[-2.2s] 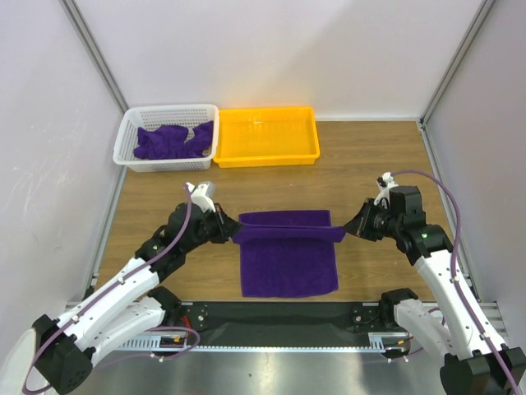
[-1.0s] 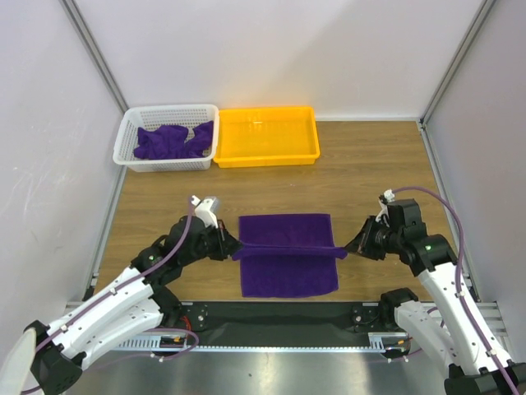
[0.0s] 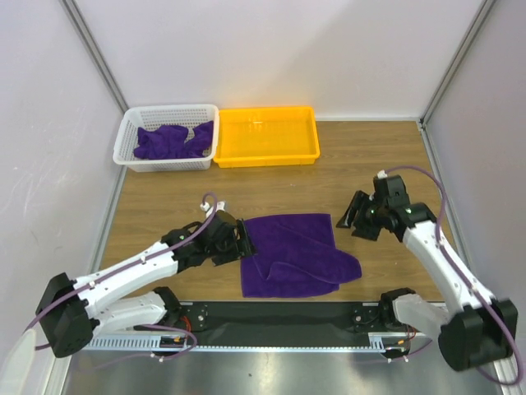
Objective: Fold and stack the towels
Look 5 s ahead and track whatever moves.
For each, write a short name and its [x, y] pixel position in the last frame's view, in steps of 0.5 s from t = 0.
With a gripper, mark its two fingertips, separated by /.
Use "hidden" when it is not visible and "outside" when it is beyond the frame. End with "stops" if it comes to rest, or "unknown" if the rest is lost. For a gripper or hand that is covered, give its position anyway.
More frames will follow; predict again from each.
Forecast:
purple towel: [292, 258] [292, 258] [292, 258] [292, 258] [292, 258] [292, 257] [290, 236] [294, 217] stops
robot's left gripper: [235, 257]/[255, 250] [243, 238]/[258, 232] [247, 219]/[251, 217] [246, 205]/[251, 204] [242, 224]/[253, 220] [245, 229]/[250, 227] [248, 205]/[248, 205] [240, 189]/[259, 183] [264, 211]/[283, 197] [275, 223]/[288, 206] [276, 228]/[286, 214]
robot's right gripper: [338, 225]/[352, 232] [324, 209]/[334, 214] [321, 207]/[323, 208] [321, 188]/[324, 189] [327, 218]/[336, 222] [326, 219]/[332, 221] [326, 196]/[326, 196] [322, 175]/[337, 182] [348, 192]/[365, 203] [350, 204]/[366, 217] [354, 203]/[370, 216]

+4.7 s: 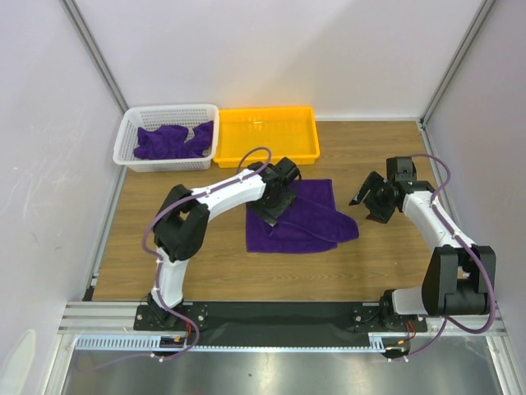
purple towel: [294, 217] [294, 217] [294, 217] [293, 218] [293, 219] [292, 218] [290, 215] [288, 213] [286, 196] [285, 191] [284, 189]
robot's left gripper: [278, 224]/[290, 208] [277, 227]/[285, 215] [278, 228]/[282, 223] [278, 227]/[278, 227] [276, 229]/[276, 229] [276, 229]/[276, 229] [275, 228]/[275, 228] [270, 200]/[270, 200] [245, 138]/[245, 138] [243, 112]/[243, 112] [243, 119]/[243, 119]
robot's right gripper: [351, 203]/[367, 216] [354, 206]/[370, 219] [352, 220]/[367, 233] [351, 228]/[362, 239] [349, 231]/[356, 238] [348, 233]/[355, 239] [353, 236]/[353, 236] [357, 200]/[357, 200] [344, 147]/[344, 147] [332, 112]/[332, 112] [332, 116]/[332, 116]

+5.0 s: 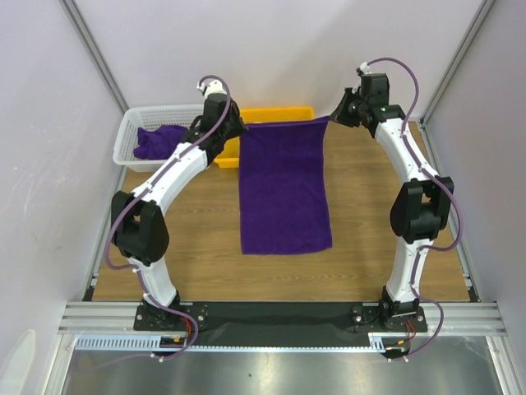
purple towel: [284, 188] [284, 202] [284, 211] [284, 213] [284, 217] [285, 222] [285, 227] [284, 229] [285, 231] [285, 235] [287, 239]
robot's left gripper: [242, 123]/[242, 123] [235, 157]/[235, 157] [237, 202]/[237, 202] [241, 213]/[241, 213] [239, 218]/[239, 218] [241, 229]/[241, 229] [238, 233]/[238, 233] [236, 223]/[236, 223] [238, 244]/[238, 244] [238, 252]/[238, 252] [233, 263]/[237, 263]
robot's right gripper: [331, 118]/[331, 118] [330, 157]/[330, 157] [330, 203]/[330, 203] [335, 218]/[335, 218] [335, 229]/[335, 229] [338, 237]/[338, 237] [338, 237]/[338, 237] [341, 229]/[341, 229] [340, 246]/[340, 246] [340, 256]/[340, 256] [340, 266]/[341, 267]

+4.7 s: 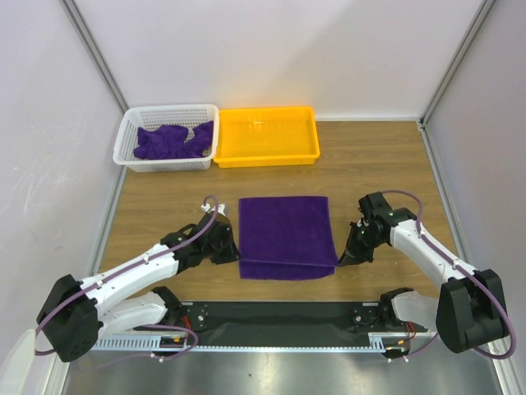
robot's left gripper: [239, 256]/[239, 256] [220, 266]/[235, 264] [228, 244]/[251, 241] [239, 268]/[257, 262] [243, 277]/[255, 272] [245, 276]/[247, 275] [243, 273]/[243, 273] [238, 279]/[238, 279] [236, 255]/[254, 248] [229, 207]/[247, 200] [235, 207]/[250, 201]
robot's right gripper: [340, 264]/[340, 264] [336, 265]/[349, 270] [326, 221]/[341, 228] [317, 206]/[324, 209] [313, 203]/[319, 206] [314, 207]/[319, 209] [315, 207]/[319, 208] [314, 206]/[319, 208] [311, 191]/[325, 195] [318, 183]/[333, 187] [320, 190]/[330, 193]

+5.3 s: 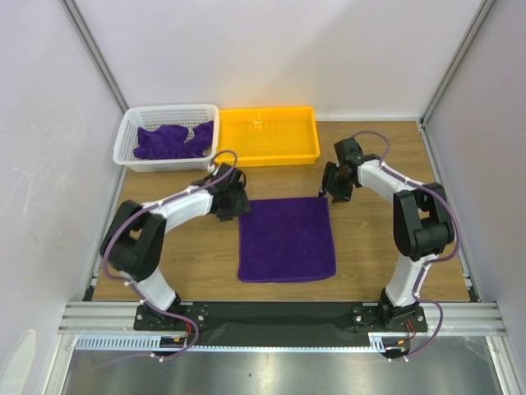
purple towel: [286, 240] [286, 240] [286, 240] [286, 240] [286, 240] [286, 242] [287, 243] [283, 212] [282, 184] [284, 181] [290, 243]
robot's left gripper: [233, 217]/[248, 212] [234, 236]/[250, 233] [240, 236]/[252, 233] [236, 239]/[250, 236] [236, 240]/[248, 237] [244, 238]/[252, 236] [247, 237]/[247, 237] [243, 208]/[243, 208] [235, 171]/[235, 171] [240, 172]/[240, 172] [248, 243]/[248, 243]
robot's right gripper: [320, 197]/[332, 201] [324, 220]/[340, 225] [324, 223]/[339, 227] [323, 229]/[338, 233] [325, 232]/[335, 234] [322, 231]/[328, 232] [326, 233]/[326, 233] [325, 200]/[325, 200] [328, 174]/[328, 174] [331, 173]/[331, 173] [339, 236]/[339, 236]

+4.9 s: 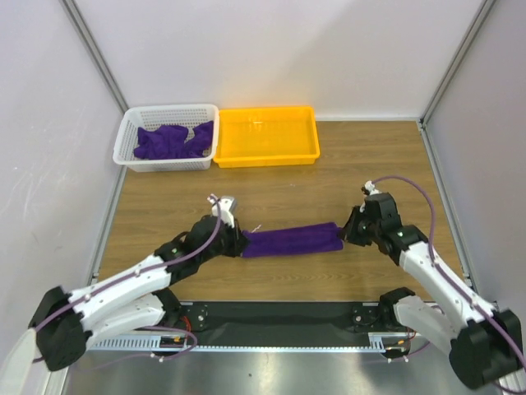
purple towel: [292, 240] [282, 260] [282, 260] [282, 260] [282, 260] [282, 260] [282, 256] [283, 233] [283, 209] [280, 174] [278, 171]
robot's left gripper: [249, 240]/[249, 240] [221, 249]/[246, 247] [223, 257]/[250, 251] [229, 256]/[253, 245] [229, 252]/[248, 240] [234, 246]/[248, 238] [238, 242]/[247, 237] [242, 238]/[242, 238] [249, 205]/[249, 205] [241, 138]/[241, 138] [225, 156]/[225, 156]
robot's right gripper: [339, 235]/[339, 235] [332, 240]/[352, 247] [327, 233]/[345, 240] [323, 235]/[339, 243] [322, 233]/[335, 238] [320, 227]/[330, 232] [320, 230]/[329, 234] [324, 234]/[325, 234] [320, 197]/[320, 197] [335, 135]/[335, 135] [351, 138]/[351, 138]

